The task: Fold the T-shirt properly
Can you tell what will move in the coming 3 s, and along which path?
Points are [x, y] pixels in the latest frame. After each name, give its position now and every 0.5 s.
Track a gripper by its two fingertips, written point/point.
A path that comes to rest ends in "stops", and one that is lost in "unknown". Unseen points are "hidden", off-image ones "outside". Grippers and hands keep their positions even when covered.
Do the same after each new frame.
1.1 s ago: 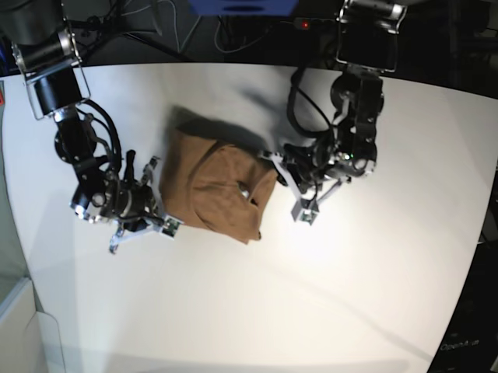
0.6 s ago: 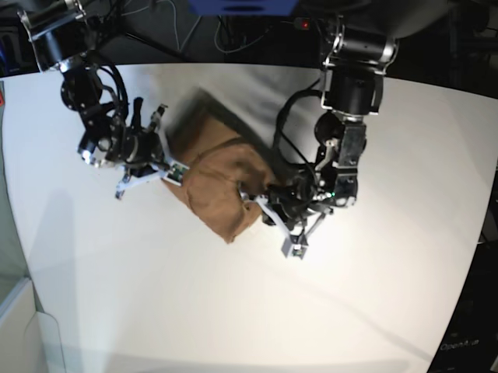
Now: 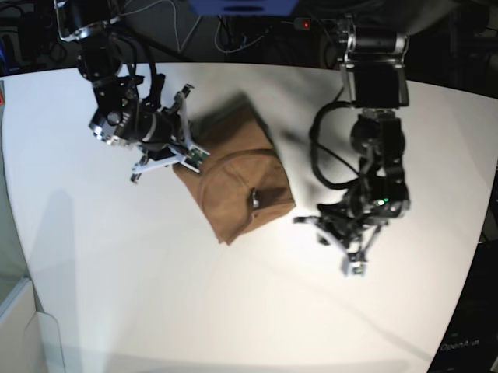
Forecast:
brown T-shirt: [233, 173] [232, 174] [226, 177] [214, 180] stops
robot's left gripper: [318, 240]/[317, 240] [322, 192]/[321, 192] [284, 215]/[282, 215] [264, 233]/[263, 233] [341, 190]/[339, 189] [367, 62]/[365, 61] [353, 28]/[352, 27]
robot's right gripper: [194, 147]/[190, 153] [166, 152]/[163, 158] [147, 146]/[142, 151] [153, 126]/[148, 131] [115, 101]/[109, 104] [109, 34]/[103, 35] [166, 12]/[161, 12]

